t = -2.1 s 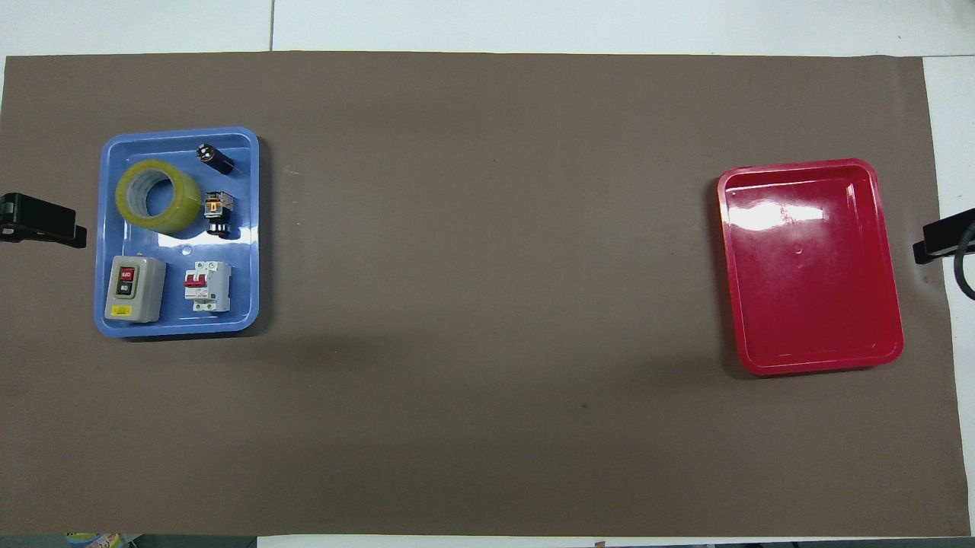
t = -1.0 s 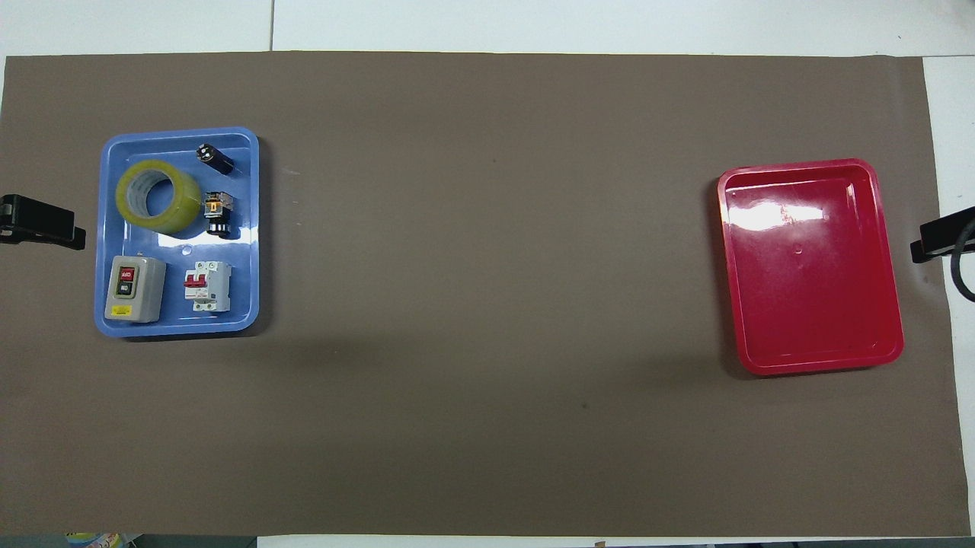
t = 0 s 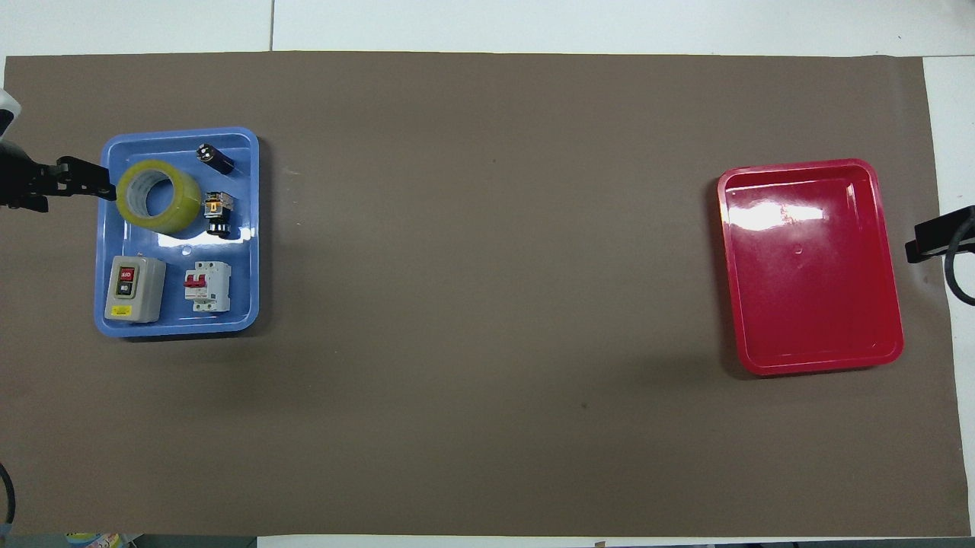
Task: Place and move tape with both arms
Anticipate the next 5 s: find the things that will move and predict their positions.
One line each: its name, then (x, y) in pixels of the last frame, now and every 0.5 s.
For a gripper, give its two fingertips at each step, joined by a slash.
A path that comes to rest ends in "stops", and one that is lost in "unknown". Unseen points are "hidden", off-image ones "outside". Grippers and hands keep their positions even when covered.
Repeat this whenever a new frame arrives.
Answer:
yellow tape roll: (158, 196) (158, 196) (160, 196) (163, 204) (143, 201) (228, 212) (370, 232) (473, 255) (504, 261) stops
robot's left gripper: (101, 190)/(36, 202) (145, 196)/(90, 209) (157, 203)/(108, 217) (147, 214)/(133, 218) (118, 206)/(106, 210) (210, 218)/(196, 220) (367, 241)/(354, 245) (452, 254)/(440, 258) (484, 263)/(470, 267) (444, 226)/(387, 245) (279, 220)/(210, 232)
robot's right gripper: outside/(917, 248) outside/(912, 247) outside/(909, 248) outside/(909, 248) outside/(909, 248) outside/(909, 248) outside/(910, 248) outside/(910, 248) outside/(909, 248) outside/(896, 242) (800, 200)/(719, 201)

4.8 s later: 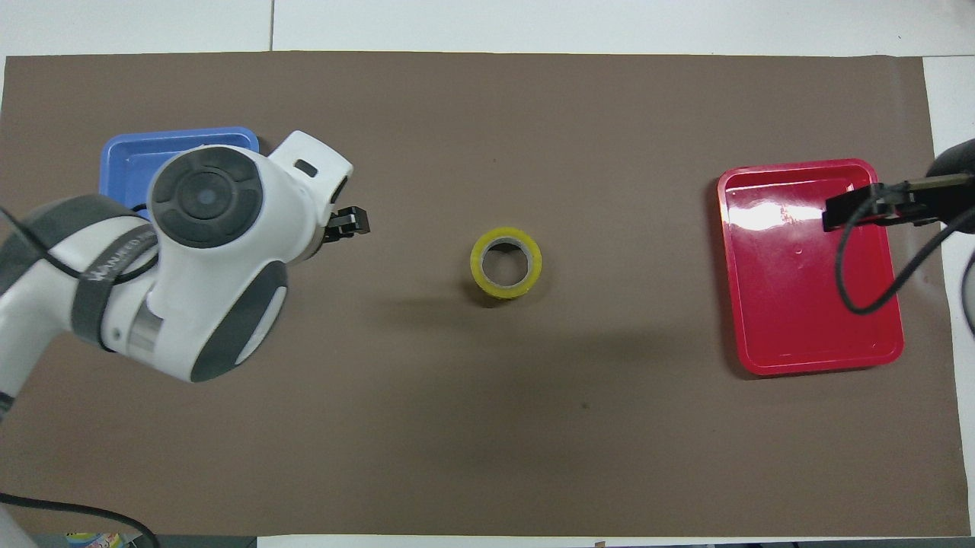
yellow tape roll: (506, 262) (506, 262) (506, 262) (507, 262) (543, 243) (680, 224) (805, 236) (802, 259) stops
robot's left gripper: (350, 225)/(284, 240) (209, 223)/(140, 234) (105, 227)/(28, 237) (97, 243)/(18, 253) stops
robot's right gripper: (927, 213)/(840, 219) (669, 194)/(597, 189) (573, 244)/(516, 245) (557, 250)/(512, 253) (551, 255)/(538, 255) (733, 201)/(719, 203) (859, 218)/(845, 221) (840, 250)/(828, 253) (857, 242)/(822, 250) (935, 185)/(863, 200) outside/(947, 243)

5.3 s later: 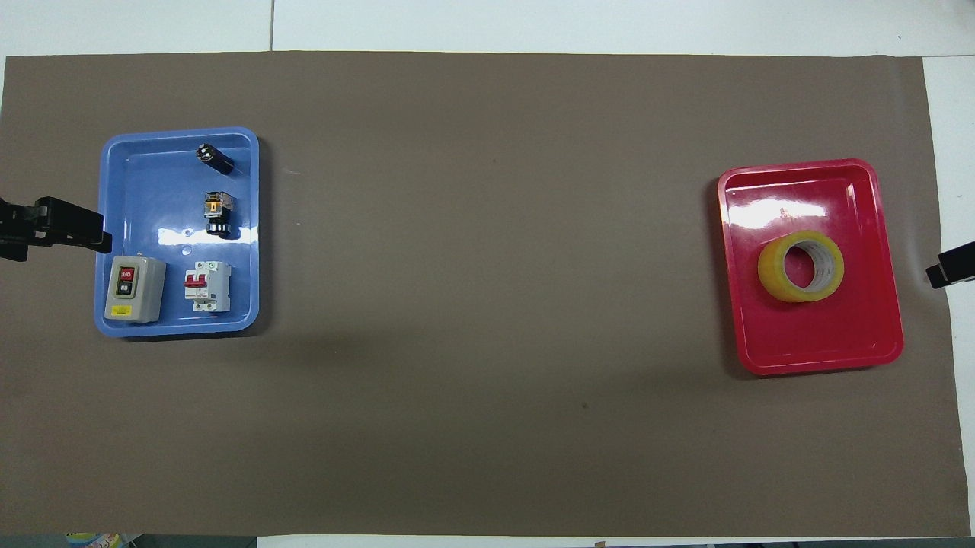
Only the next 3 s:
robot's right gripper: outside/(941, 272) outside/(912, 270) outside/(901, 268) outside/(900, 258) outside/(898, 256) outside/(898, 250) outside/(900, 246)

